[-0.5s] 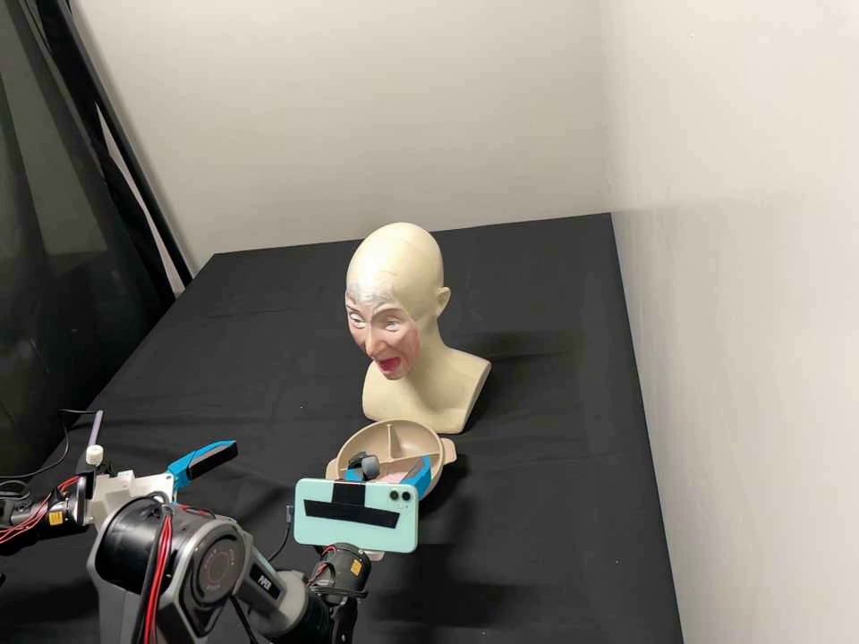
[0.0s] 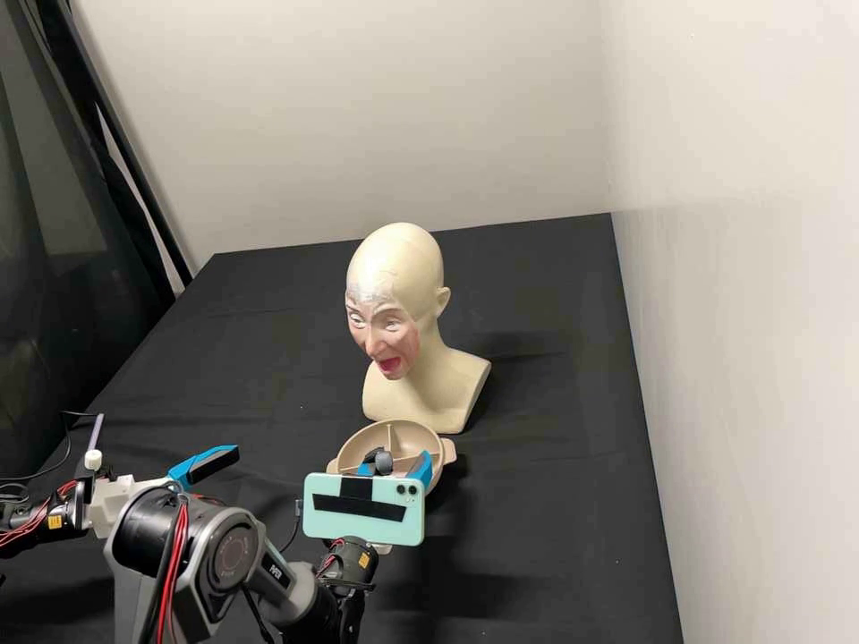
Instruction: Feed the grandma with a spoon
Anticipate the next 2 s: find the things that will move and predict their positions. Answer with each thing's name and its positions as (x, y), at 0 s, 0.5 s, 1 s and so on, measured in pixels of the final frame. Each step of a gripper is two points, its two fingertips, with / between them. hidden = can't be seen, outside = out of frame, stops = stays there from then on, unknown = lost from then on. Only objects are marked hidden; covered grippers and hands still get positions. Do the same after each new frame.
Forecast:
right gripper: (365, 464)/(427, 452) (373, 464)/(415, 455) (385, 463)/(403, 459) (385, 457)/(401, 453) (385, 454)/(400, 449)

